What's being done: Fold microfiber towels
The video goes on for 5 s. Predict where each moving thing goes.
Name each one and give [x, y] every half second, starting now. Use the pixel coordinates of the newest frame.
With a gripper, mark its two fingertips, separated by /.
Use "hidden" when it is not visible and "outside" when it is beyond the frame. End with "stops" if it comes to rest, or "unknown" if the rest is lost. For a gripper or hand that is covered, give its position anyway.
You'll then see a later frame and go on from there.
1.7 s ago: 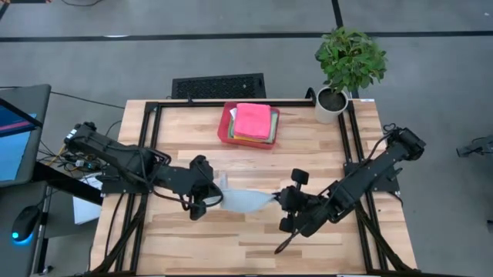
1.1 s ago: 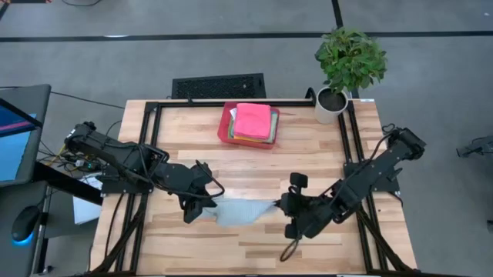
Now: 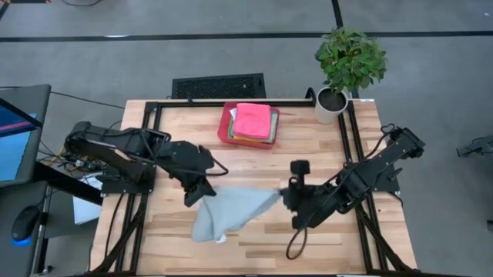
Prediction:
light blue microfiber towel: [230, 209] [242, 216] [242, 200] [238, 193] [234, 199] [228, 204] [221, 208] [222, 208] [226, 200] [236, 177] [250, 179]
robot's left gripper: [213, 197]/[213, 197] [215, 206]/[215, 206] [217, 185]/[217, 185] [218, 192]/[218, 192] [211, 199]/[211, 199] [211, 199]/[211, 199] [212, 199]/[212, 199] [211, 201]/[211, 201] [199, 197]/[199, 197] [205, 170]/[205, 170] [210, 173]/[210, 176]
robot's right gripper: [280, 194]/[280, 193] [281, 208]/[281, 208] [284, 187]/[284, 187] [285, 193]/[285, 192] [281, 204]/[282, 197] [256, 217]/[257, 204] [242, 224]/[242, 212] [245, 214]/[245, 213] [295, 181]/[295, 181] [305, 165]/[305, 165] [302, 169]/[302, 169]

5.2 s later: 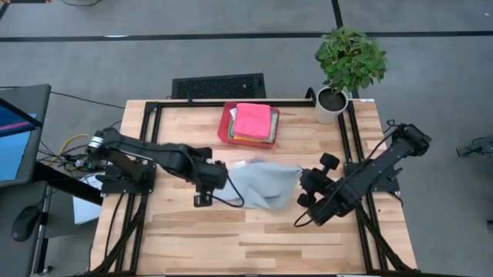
light blue microfiber towel: [258, 185] [263, 186] [263, 187] [263, 187] [263, 188] [264, 180] [253, 156] [257, 137] [252, 159] [248, 181] [244, 200]
robot's left gripper: [211, 179]/[211, 184] [248, 191]/[247, 198] [254, 181]/[254, 192] [259, 189]/[260, 200] [259, 195]/[259, 196] [238, 177]/[238, 177] [210, 127]/[210, 127] [205, 113]/[205, 113] [202, 181]/[202, 181] [196, 240]/[196, 240] [195, 171]/[195, 171]
robot's right gripper: [303, 170]/[303, 170] [306, 181]/[306, 181] [306, 183]/[306, 183] [306, 184]/[306, 184] [305, 185]/[306, 185] [316, 173]/[316, 173] [310, 143]/[310, 142] [316, 127]/[317, 127] [310, 189]/[311, 189] [305, 240]/[305, 239] [297, 185]/[297, 185]

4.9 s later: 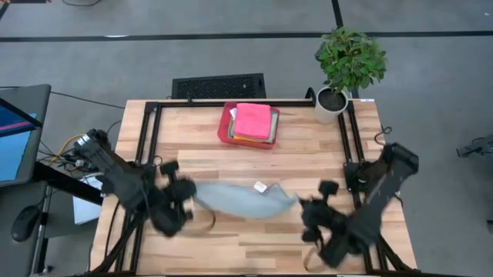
light blue microfiber towel: [244, 199] [244, 205] [244, 210] [243, 215] [240, 215] [239, 213] stops
robot's left gripper: [195, 186]/[195, 186] [186, 126]/[186, 126] [196, 178]/[196, 178] [195, 234]/[195, 234] [192, 224]/[192, 224] [190, 214]/[190, 214] [193, 214]/[193, 214] [195, 210]/[195, 210] [194, 213]/[194, 213] [189, 210]/[190, 213] [197, 209]/[200, 214]
robot's right gripper: [299, 199]/[299, 199] [308, 128]/[308, 128] [306, 177]/[307, 176] [306, 235]/[307, 235] [296, 204]/[296, 203] [293, 198]/[293, 197] [299, 205]/[299, 204] [298, 207]/[299, 206] [295, 207]/[296, 205] [291, 201]/[293, 197] [290, 195]/[294, 183]

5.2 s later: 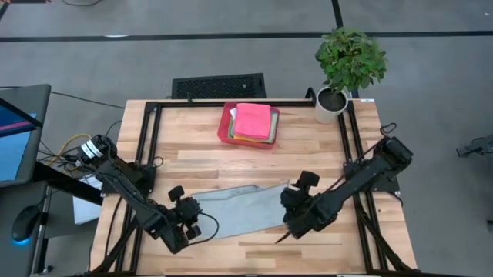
robot's left gripper: [199, 205]/[201, 209] [198, 197]/[201, 207] [201, 196]/[202, 205] [203, 198]/[203, 206] [202, 200]/[202, 207] [202, 203]/[202, 203] [200, 206]/[200, 207] [197, 205]/[197, 207] [197, 204]/[198, 211] [199, 208]/[199, 208] [190, 203]/[190, 203]
robot's right gripper: [287, 197]/[292, 184] [286, 203]/[291, 190] [286, 204]/[290, 191] [287, 206]/[291, 193] [287, 207]/[292, 193] stops

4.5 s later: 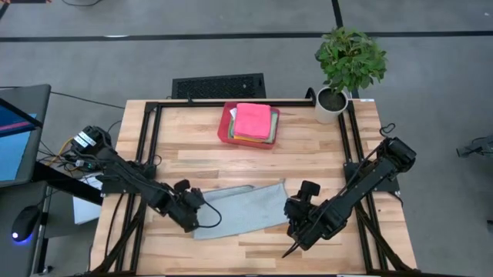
robot's left gripper: [199, 208]/[199, 208] [190, 203]/[190, 203] [192, 201]/[194, 207] [199, 200]/[203, 208] [202, 209]/[204, 212] [202, 210]/[203, 213] [201, 210]/[203, 213] [202, 210]/[203, 213] [202, 212]/[204, 215] [205, 219]/[207, 223] [204, 237]/[204, 237]
robot's right gripper: [288, 210]/[292, 197] [288, 210]/[292, 197] [283, 213]/[287, 200] [263, 197]/[268, 185] [268, 197]/[273, 186] [260, 197]/[266, 186] [264, 185]/[271, 176] [259, 188]/[266, 177] [262, 195]/[269, 185] [267, 214]/[275, 203] [268, 215]/[276, 204]

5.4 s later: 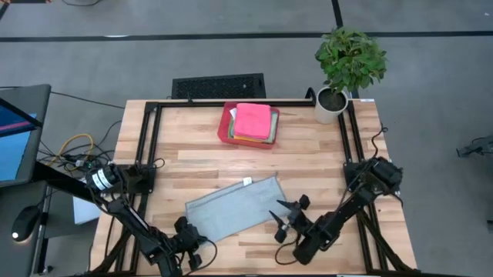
robot's left gripper: [204, 238]/[204, 238] [200, 238]/[200, 238] [200, 236]/[200, 237] [197, 241]/[197, 242] [199, 247]/[199, 247] [199, 245]/[199, 245] [194, 250]/[194, 251] [189, 244]/[191, 256] [188, 245]/[190, 256] [188, 246]/[189, 249] [187, 245]/[187, 245]
robot's right gripper: [269, 211]/[277, 200] [274, 212]/[282, 203] [273, 211]/[279, 203] [266, 213]/[271, 206] [263, 211]/[267, 204] [263, 211]/[267, 205] [263, 211]/[267, 205] [263, 212]/[267, 206] [263, 215]/[266, 209] [262, 215]/[265, 209] [249, 218]/[251, 213]

